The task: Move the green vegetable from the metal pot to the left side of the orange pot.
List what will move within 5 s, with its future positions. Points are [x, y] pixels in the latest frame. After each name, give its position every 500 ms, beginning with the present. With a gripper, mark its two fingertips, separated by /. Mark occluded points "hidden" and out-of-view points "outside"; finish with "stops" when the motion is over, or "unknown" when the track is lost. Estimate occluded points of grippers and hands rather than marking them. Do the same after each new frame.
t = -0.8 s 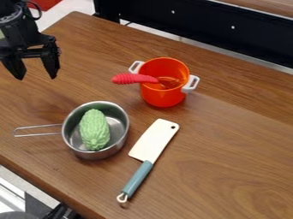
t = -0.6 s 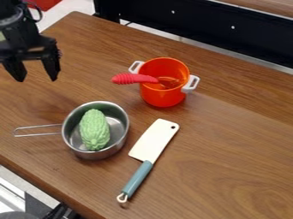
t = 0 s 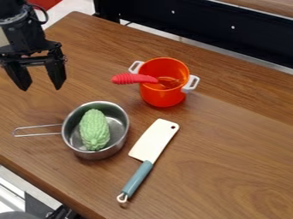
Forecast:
green bumpy gourd: [94, 129] [94, 129] [94, 130] [94, 130] [94, 131] [92, 132] [85, 119] [63, 91] [55, 75] [69, 78] [83, 82]
black robot gripper: [25, 91]/[58, 90] [47, 106]/[83, 103] [56, 117]/[94, 113] [66, 129]/[104, 123] [73, 135]/[111, 129] [76, 136]/[111, 130] [69, 123]/[104, 115] [47, 93]/[81, 88] [40, 77]/[72, 73] [55, 80]/[85, 77] [70, 83]/[98, 80]

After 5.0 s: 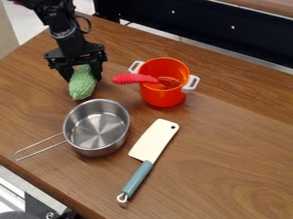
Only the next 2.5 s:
black robot gripper: [70, 83]/[98, 80] [68, 82]/[99, 77] [66, 81]/[97, 75] [61, 77]/[92, 70] [49, 67]/[81, 59] [38, 59]/[70, 50]

